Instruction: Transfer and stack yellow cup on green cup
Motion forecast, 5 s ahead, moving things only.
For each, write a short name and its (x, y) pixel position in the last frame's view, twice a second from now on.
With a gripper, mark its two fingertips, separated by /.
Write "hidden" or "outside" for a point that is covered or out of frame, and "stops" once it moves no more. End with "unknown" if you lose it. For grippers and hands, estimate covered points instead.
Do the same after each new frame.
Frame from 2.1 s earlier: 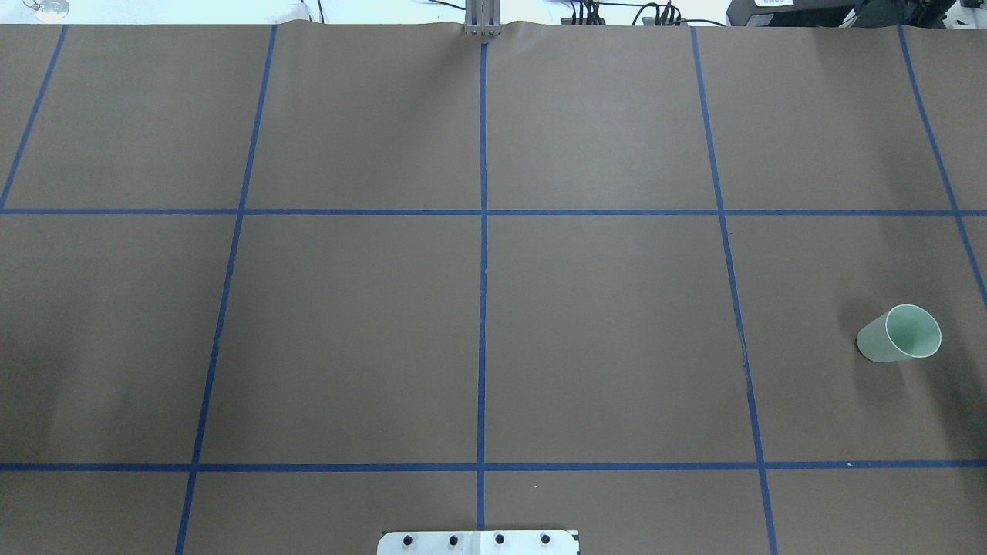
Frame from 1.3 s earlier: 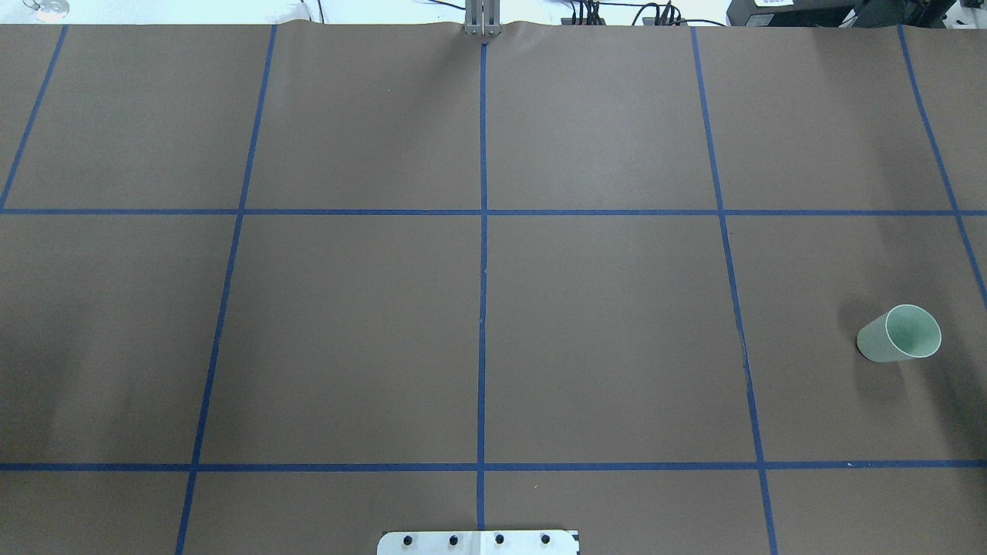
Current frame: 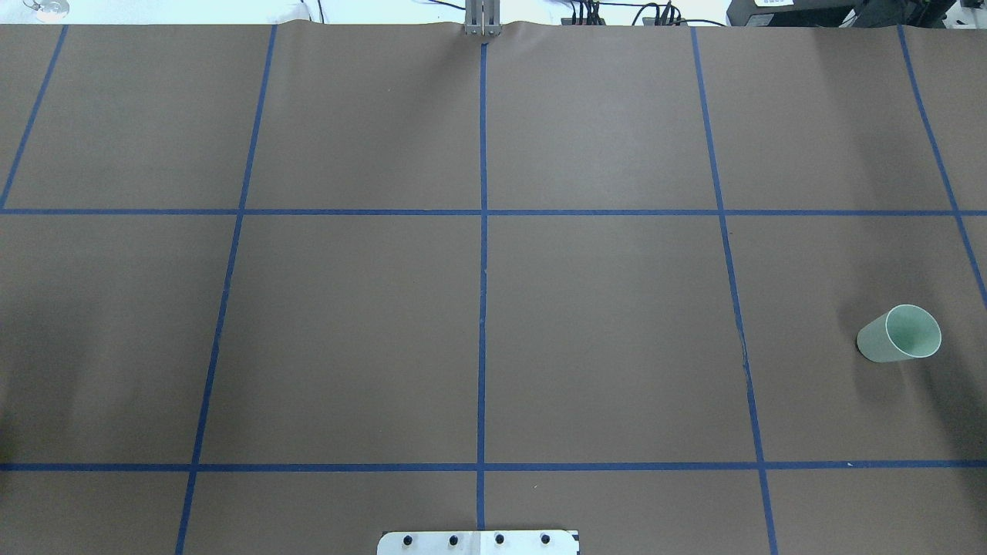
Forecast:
yellow cup: hidden hidden hidden hidden hidden hidden hidden (93, 205) (172, 214) (236, 213) (272, 206)
robot's left gripper: outside outside outside outside outside outside (9, 218)/(42, 237) (99, 196)/(123, 226) (191, 210)/(203, 248) (251, 201)/(257, 245) (280, 197)/(286, 241)
robot's right gripper: outside outside outside outside outside outside outside (970, 202)/outside (945, 160)/outside (836, 114)/(880, 117) (645, 126)/(700, 139)

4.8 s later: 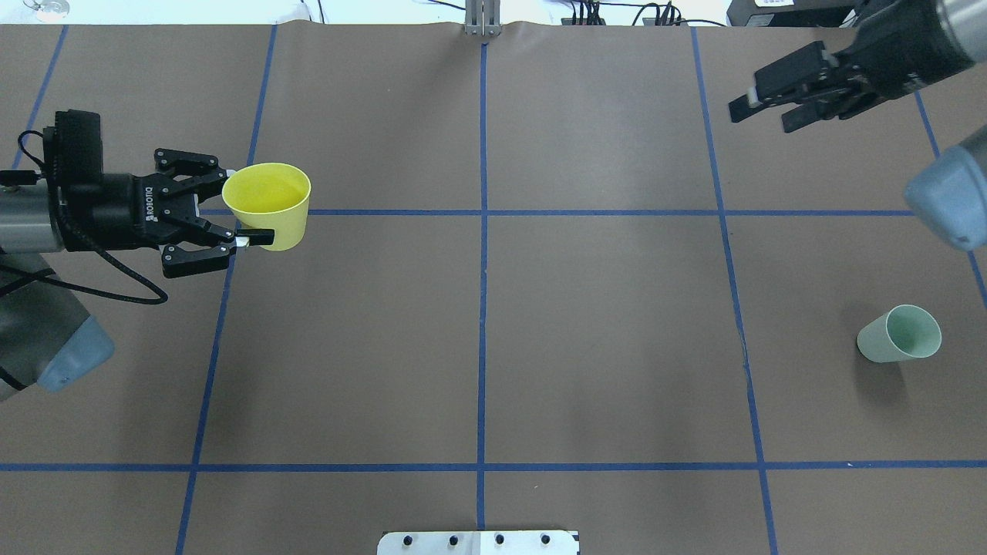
yellow cup: (268, 205) (277, 206) (299, 215) (340, 247) (358, 260) (370, 269) (370, 273) (370, 277) (371, 280) (379, 281) (419, 263)
robot's left gripper: (273, 195)/(279, 240) (281, 197)/(288, 241) (302, 205)/(310, 251) (341, 236)/(351, 283) (359, 246)/(368, 295) (368, 255)/(377, 304) (370, 259)/(379, 308) (370, 260)/(378, 310) (370, 262)/(378, 312) (367, 260)/(377, 323) (363, 258)/(373, 328)
robot's right gripper: (735, 115)/(784, 124) (553, 151)/(616, 167) (438, 205)/(515, 218) (378, 233)/(461, 243) (367, 249)/(448, 256) (365, 254)/(445, 259) (374, 257)/(448, 261) (381, 273)/(448, 273) (401, 275)/(415, 275) (408, 275)/(412, 275) (448, 265)/(451, 266)

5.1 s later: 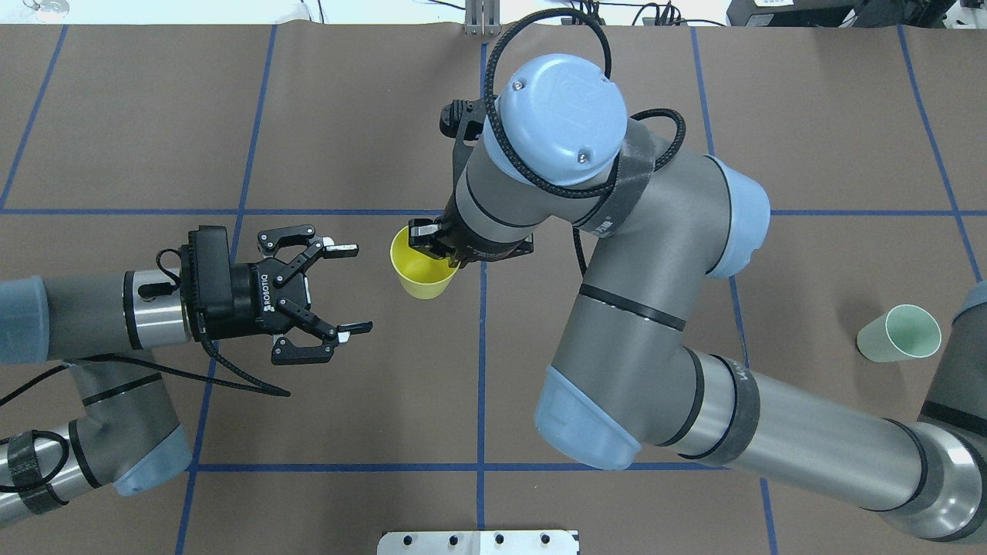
yellow cup: (424, 261) (512, 203) (603, 177) (677, 169) (737, 175) (807, 180) (893, 194) (952, 224) (976, 259) (970, 290) (960, 318)
robot's left gripper: (362, 258)/(373, 327) (346, 241)/(365, 303) (306, 234)/(332, 284) (208, 209)/(243, 251) (80, 206)/(125, 244) outside/(12, 232) outside outside outside outside outside
robot's right gripper: (455, 260)/(459, 260) (538, 202)/(541, 203) (632, 171)/(635, 172) (708, 167)/(711, 167) (761, 171)/(764, 171) (829, 173)/(832, 172) (927, 181)/(930, 180) outside outside outside outside

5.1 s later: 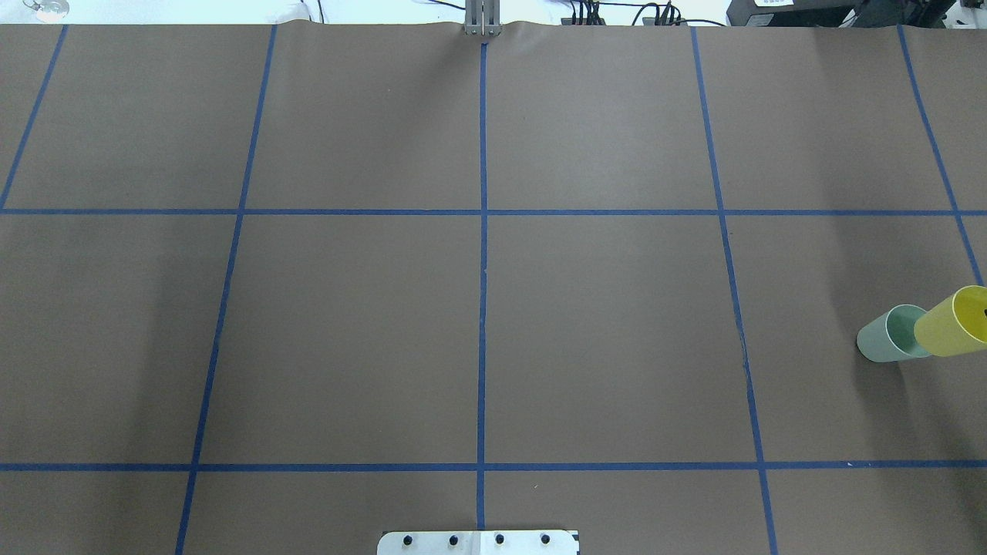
yellow cup: (959, 321) (954, 319) (941, 311) (937, 311) (933, 311) (922, 322) (912, 330) stops
robot's right gripper: outside outside (974, 308)/(976, 307) (972, 305)/(975, 305) (964, 306)/(967, 305) (958, 307)/(963, 306) (944, 307)/(983, 301) outside outside outside outside

